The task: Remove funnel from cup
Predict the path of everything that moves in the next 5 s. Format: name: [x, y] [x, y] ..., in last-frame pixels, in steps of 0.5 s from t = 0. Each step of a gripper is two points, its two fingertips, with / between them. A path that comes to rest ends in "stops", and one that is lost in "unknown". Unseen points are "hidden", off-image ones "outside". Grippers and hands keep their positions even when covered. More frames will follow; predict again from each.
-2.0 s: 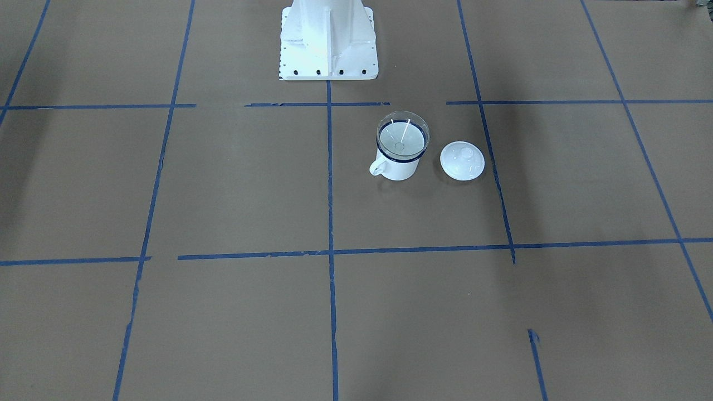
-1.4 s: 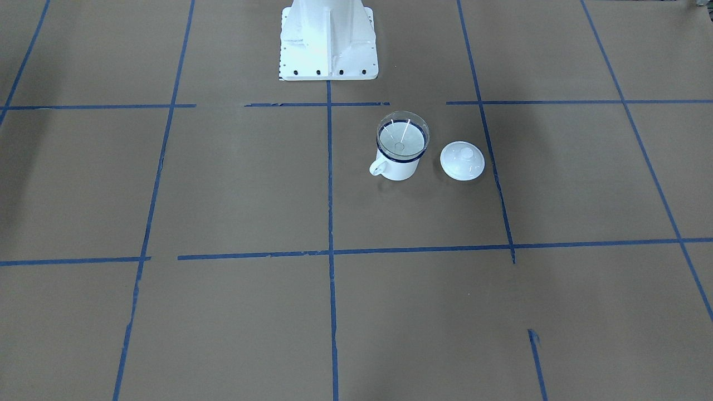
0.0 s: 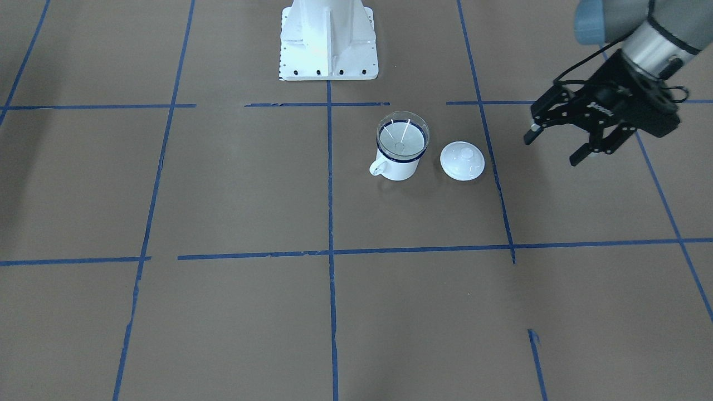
clear plastic funnel: [402, 137] [402, 137] [402, 137] [402, 139] [402, 140] [407, 128] [422, 110] [442, 178] [462, 247] [476, 296] [478, 301]
robot's left gripper: [534, 161]/[491, 147] [448, 140]/[404, 138] [402, 139]/[362, 142] [393, 142]/[361, 144] [383, 143]/[372, 144] [381, 131]/[380, 131] [395, 101]/[393, 101] [393, 160]/[392, 160] [436, 252]/[435, 253] [479, 301]/[479, 301] [482, 306]/[481, 310]

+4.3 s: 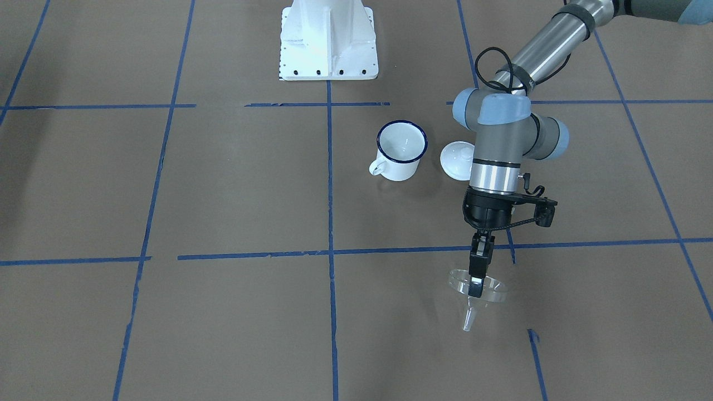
robot's left gripper: [473, 294]/[473, 294] [482, 307]/[481, 308] [486, 297]/[474, 308] [473, 264]/[438, 265] [478, 196]/[434, 185] [506, 166]/[463, 157] [495, 154]/[456, 155] [487, 160]/[451, 161] [486, 159]/[451, 158] [481, 154]/[446, 153] [478, 155]/[451, 154]

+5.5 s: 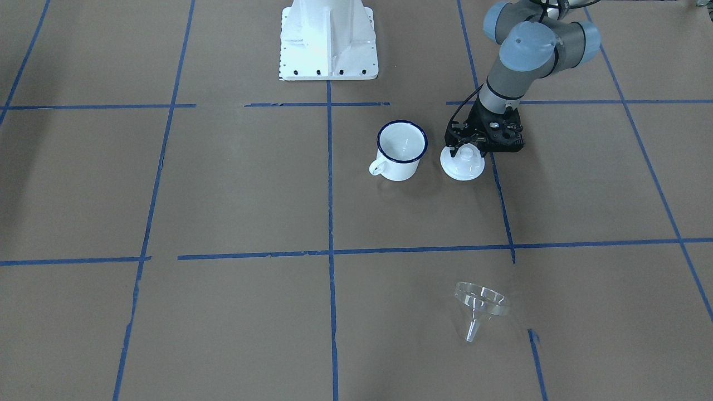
white round lid: [462, 160] [462, 160] [461, 159] [455, 152] [428, 120] [413, 111] [408, 123] [402, 136] stops
robot's left gripper: [481, 155]/[453, 155] [476, 156]/[457, 156] [472, 154]/[458, 153] [486, 115]/[471, 115] [455, 85]/[438, 86] [413, 118]/[398, 120] [411, 131]/[397, 133] stops

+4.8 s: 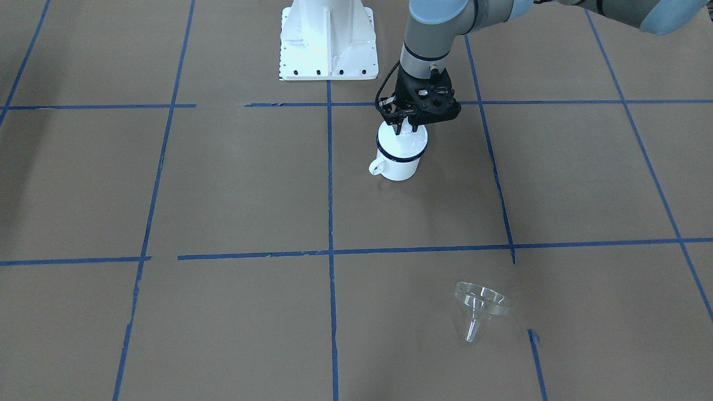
robot's left gripper: [413, 130]/[398, 133] [412, 130]/[398, 133] [413, 132]/[399, 134] [422, 130]/[393, 134] [460, 130]/[417, 128] [612, 148]/[559, 138] outside outside outside outside outside

